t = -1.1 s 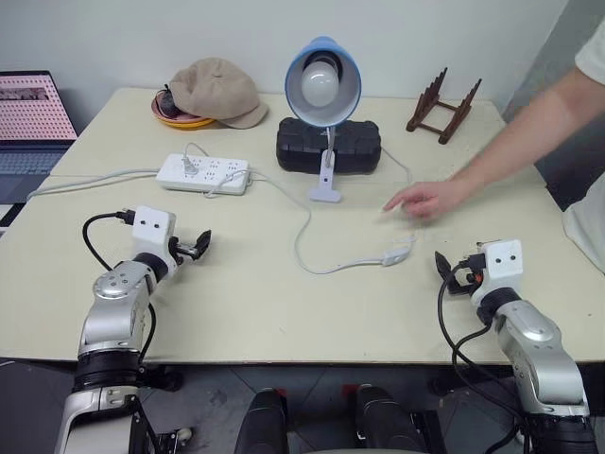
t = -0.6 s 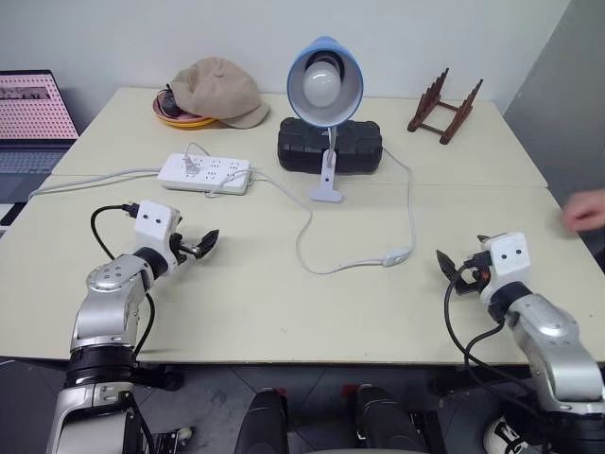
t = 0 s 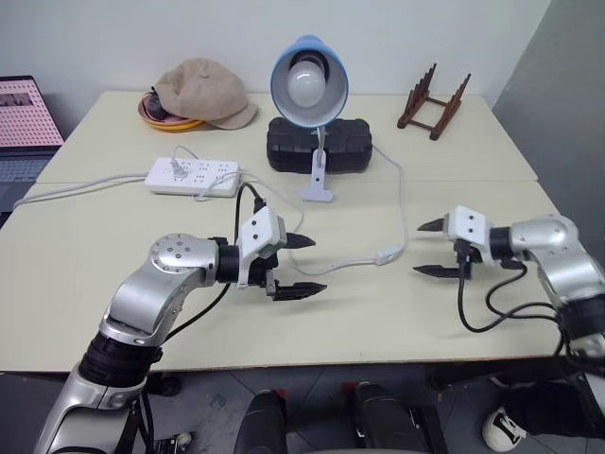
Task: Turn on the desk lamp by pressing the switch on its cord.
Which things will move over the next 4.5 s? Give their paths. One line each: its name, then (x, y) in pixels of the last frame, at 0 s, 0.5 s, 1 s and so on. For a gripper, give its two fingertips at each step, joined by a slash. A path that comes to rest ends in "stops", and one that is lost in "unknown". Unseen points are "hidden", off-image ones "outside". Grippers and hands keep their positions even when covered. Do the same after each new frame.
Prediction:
white inline cord switch: (389, 254) (388, 253) (387, 252) (373, 247) (361, 244) (359, 250) (359, 253) (361, 255) (367, 251) (373, 251)
left gripper: (327, 287)/(316, 243) (328, 289)/(318, 245) (327, 292)/(318, 248) (341, 271)/(329, 241) (356, 252)/(343, 236) (360, 256)/(348, 242) (357, 253)/(351, 248) (350, 256)/(345, 248) (326, 267)/(314, 241) (304, 276)/(289, 236)
right gripper: (413, 269)/(417, 229) (402, 264)/(403, 238) (394, 257)/(394, 248) (383, 258)/(385, 248) (371, 259)/(375, 249) (370, 264)/(373, 253) (369, 267)/(373, 256) (370, 268)/(374, 256) (375, 263)/(377, 249) (378, 262)/(379, 241)

